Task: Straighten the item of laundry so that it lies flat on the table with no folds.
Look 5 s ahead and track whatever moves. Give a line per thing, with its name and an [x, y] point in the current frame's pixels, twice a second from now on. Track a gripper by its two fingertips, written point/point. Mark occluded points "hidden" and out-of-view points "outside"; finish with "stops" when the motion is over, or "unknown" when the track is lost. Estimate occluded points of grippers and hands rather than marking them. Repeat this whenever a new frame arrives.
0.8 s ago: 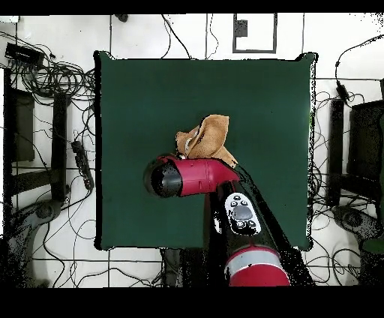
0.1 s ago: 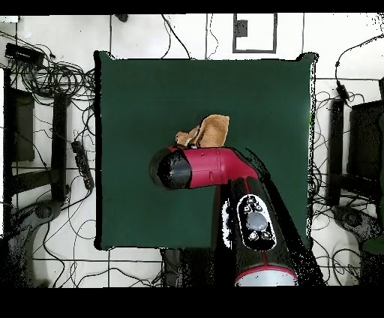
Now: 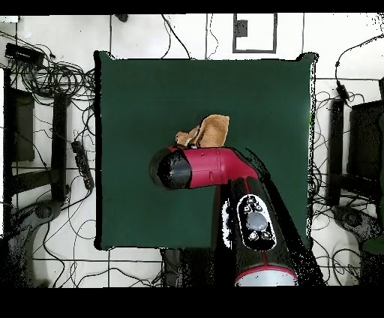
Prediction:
tan towel: [204, 146] [204, 146] [204, 144] [205, 140] [205, 136] [205, 135] [203, 137] [196, 161] [191, 183] [183, 200] [170, 213]
gripper: [181, 153]/[193, 150] [189, 149]/[201, 146] [196, 144]/[208, 144] [200, 138]/[211, 139] [201, 135]/[209, 136] [204, 132]/[205, 132] [203, 134]/[204, 134] [196, 153]/[197, 153] [190, 179]/[191, 179] [185, 197]/[186, 197] [172, 204]/[172, 204]

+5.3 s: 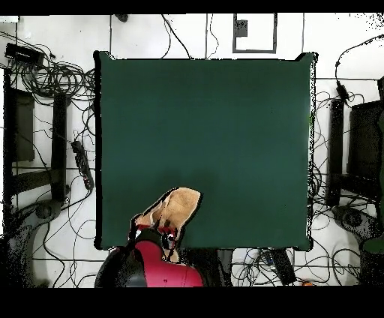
tan towel: [166, 222] [181, 210] [189, 196] [187, 197] [187, 196] [187, 194] [187, 193] [186, 191] stops
gripper: [167, 214]/[167, 214] [179, 209]/[180, 209] [194, 190]/[195, 190] [191, 186]/[191, 186] [191, 185]/[191, 185] [187, 183]/[197, 180] [186, 182]/[197, 180] [184, 176]/[195, 173] [182, 166]/[193, 163] [182, 166]/[193, 163] [178, 170]/[189, 168]

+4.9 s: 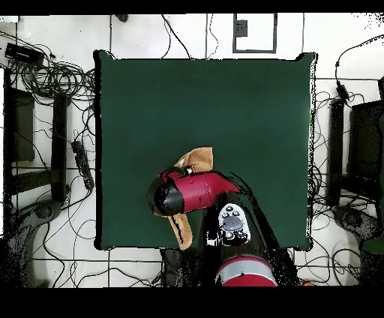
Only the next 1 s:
gripper: [179, 170]/[190, 168] [175, 180]/[186, 178] [177, 198]/[188, 196]

